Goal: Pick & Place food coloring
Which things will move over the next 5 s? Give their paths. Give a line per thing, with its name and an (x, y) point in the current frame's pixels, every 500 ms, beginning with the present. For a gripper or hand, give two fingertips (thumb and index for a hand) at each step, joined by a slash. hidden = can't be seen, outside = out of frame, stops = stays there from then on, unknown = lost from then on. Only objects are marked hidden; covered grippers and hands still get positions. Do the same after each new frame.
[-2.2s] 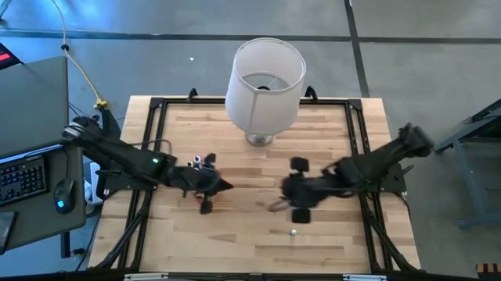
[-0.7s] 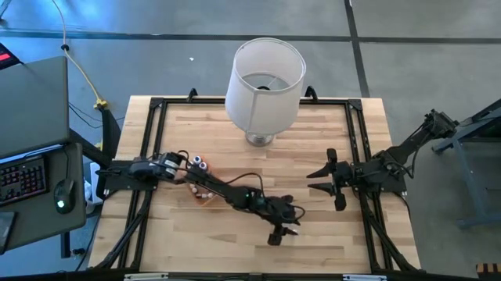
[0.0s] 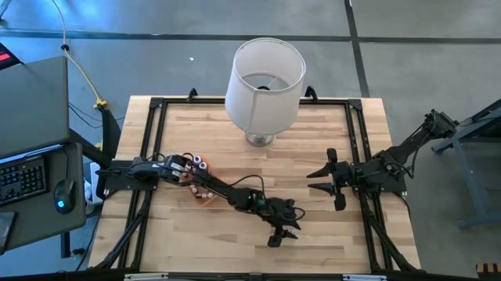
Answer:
robot's left gripper: (300, 231)/(298, 238) (299, 230)/(297, 238) (299, 229)/(297, 237) (298, 225)/(296, 233) (297, 225)/(297, 228) (290, 209)/(290, 212) (244, 181)/(243, 184) (209, 182)/(209, 186) (210, 190)/(211, 193) (208, 194)/(209, 197) (209, 199)/(210, 202)

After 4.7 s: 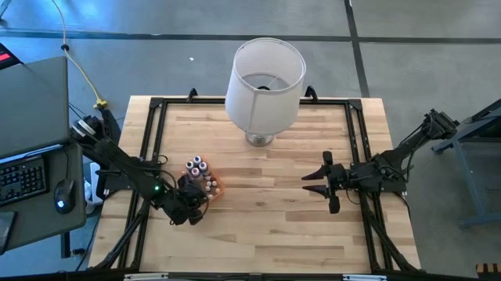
robot's left gripper: (207, 198)/(208, 200) (209, 199)/(210, 201) (208, 195)/(211, 201) (206, 187)/(208, 196) (195, 168)/(198, 177) (173, 145)/(176, 153) (189, 163)/(189, 171) (196, 164)/(195, 173) (198, 160)/(198, 168) stops
robot's right gripper: (302, 187)/(302, 180) (302, 187)/(302, 180) (302, 187)/(302, 180) (302, 184)/(302, 176) (305, 198)/(303, 190) (315, 193)/(312, 185) (339, 173)/(336, 165) (339, 175)/(336, 167) (330, 181)/(328, 174) (326, 184)/(323, 176) (321, 177)/(320, 169)

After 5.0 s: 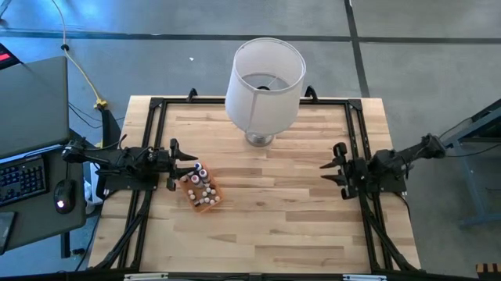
gloved human hand: outside outside outside outside outside outside outside outside outside (40, 198)/(52, 182) (53, 189)/(65, 176)

